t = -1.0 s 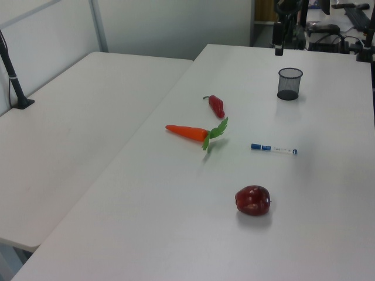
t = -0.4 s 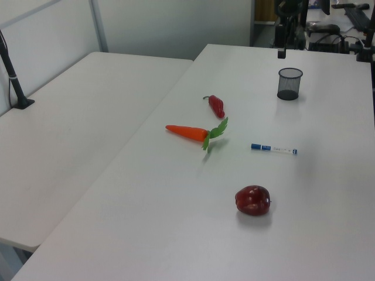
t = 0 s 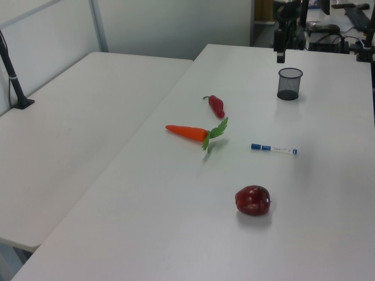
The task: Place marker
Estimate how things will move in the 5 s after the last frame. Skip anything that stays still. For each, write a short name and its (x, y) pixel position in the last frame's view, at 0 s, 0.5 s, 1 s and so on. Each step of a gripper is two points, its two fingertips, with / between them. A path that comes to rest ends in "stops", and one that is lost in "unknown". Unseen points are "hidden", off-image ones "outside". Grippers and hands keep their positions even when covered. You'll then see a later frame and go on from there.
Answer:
blue and white marker: (274, 149) (274, 149) (274, 149) (274, 149) (273, 149) (272, 132) (271, 91) (278, 50) (283, 48) (285, 62) (286, 76)
gripper: (287, 49)/(279, 62) (277, 84)/(271, 98) (266, 116)/(262, 131) (262, 136)/(260, 149) (262, 146)/(261, 149) (261, 138)/(260, 140) (260, 89)/(258, 91) (269, 42)/(266, 44) (277, 39)/(274, 41) (279, 54)/(277, 56) (281, 54)/(275, 57)

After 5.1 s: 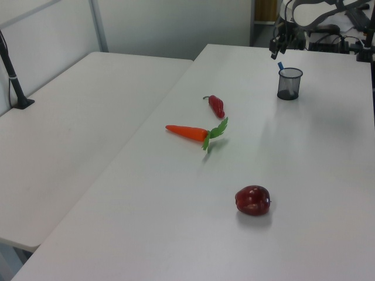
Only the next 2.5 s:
gripper: (282, 53)/(274, 57) (284, 47)/(270, 57) (283, 48)/(269, 57) (280, 48)/(267, 58) (271, 55)/(260, 66) (291, 49)/(283, 62)

